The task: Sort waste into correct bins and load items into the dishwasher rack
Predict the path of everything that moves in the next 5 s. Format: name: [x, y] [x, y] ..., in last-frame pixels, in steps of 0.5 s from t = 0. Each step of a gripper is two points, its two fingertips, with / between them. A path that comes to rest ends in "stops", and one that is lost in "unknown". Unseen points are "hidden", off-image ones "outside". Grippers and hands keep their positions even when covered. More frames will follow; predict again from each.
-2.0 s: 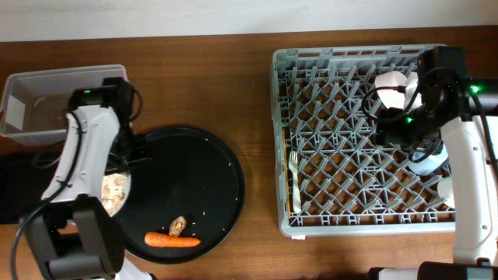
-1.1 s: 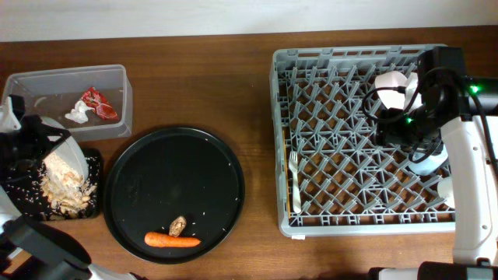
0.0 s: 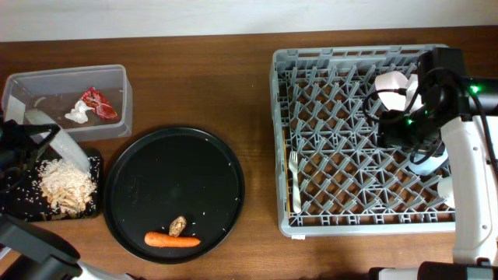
white plate: [58, 141] [75, 143] [181, 165] [188, 171] [194, 177] [198, 161] [262, 105] [321, 99] [313, 102] stops
orange carrot: [171, 240] [171, 240] [171, 240] [171, 240] [171, 240] [171, 240] [171, 240] [171, 240] [171, 240] [172, 241] [172, 229]
brown food lump: [177, 226] [177, 226] [177, 226] [177, 226] [177, 226] [177, 226] [177, 226] [177, 226] [177, 226] [177, 226] [178, 213]
round black tray: [174, 194] [174, 194] [174, 194] [174, 194] [174, 194] [174, 194] [174, 194] [174, 194] [174, 194] [174, 194] [177, 184]
robot's left gripper: [59, 127]/[59, 127] [72, 130]/[72, 130] [211, 159]/[211, 159] [152, 151]/[178, 145] [75, 174]/[100, 155] [75, 174]/[100, 155] [75, 174]/[100, 154] [75, 174]/[100, 154] [78, 173]/[102, 153] [153, 244]/[175, 223] [163, 240]/[177, 213]
robot's right gripper: [378, 142]/[410, 147] [378, 142]/[410, 147] [378, 143]/[410, 149] [316, 127]/[347, 123] [214, 179]/[236, 171] [223, 178]/[223, 178] [355, 65]/[356, 65] [353, 93]/[353, 93] [355, 79]/[400, 89] [390, 114]/[436, 130] [389, 114]/[433, 130]

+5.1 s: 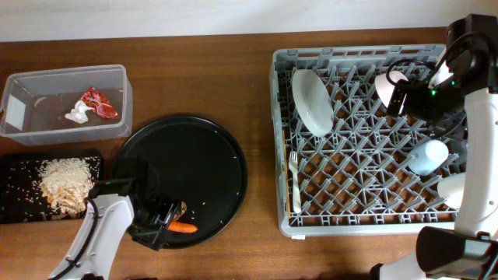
orange carrot: [171, 226] [142, 201] [113, 177] [84, 152] [49, 203] [49, 207] stops
brown food lump: [178, 210] [177, 209] [175, 208] [174, 208] [174, 208] [174, 208] [174, 208] [174, 210] [174, 212] [170, 222] [174, 222]
robot's left gripper: [165, 243]/[178, 216] [156, 231]/[164, 215] [137, 171]/[143, 164] [65, 150]/[70, 141] [33, 214]/[35, 204] [33, 214]/[35, 203] [36, 218]/[40, 198] [148, 194]/[167, 177] [171, 210]/[183, 198] [157, 216]/[174, 203] [175, 224]/[176, 224]

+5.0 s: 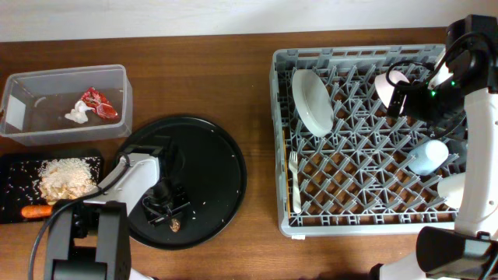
brown food lump: [174, 222] hidden [48, 196] stops
robot's left gripper: [175, 224]/[176, 224] [77, 182]/[78, 181] [38, 199]/[44, 188] [136, 148]/[170, 138] [118, 183]/[162, 175] [112, 189]/[158, 181] [112, 189]/[158, 181] [112, 189]/[158, 181] [112, 189]/[158, 181] [113, 189]/[158, 181] [103, 181]/[149, 173]
robot's right gripper: [389, 115]/[434, 131] [389, 115]/[434, 131] [389, 115]/[434, 131] [369, 120]/[410, 127] [367, 178]/[411, 177] [369, 175]/[416, 172] [351, 164]/[397, 156] [348, 171]/[389, 166] stops

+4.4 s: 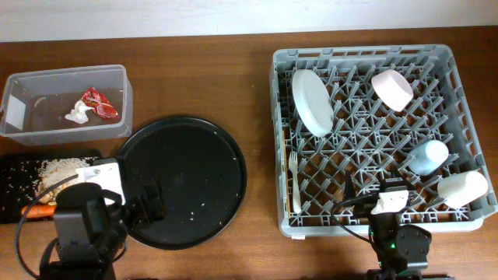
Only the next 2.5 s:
robot's left gripper: [113, 189]/[158, 181] [101, 185]/[148, 176] [116, 170]/[162, 170] [127, 177]/[170, 178] stops

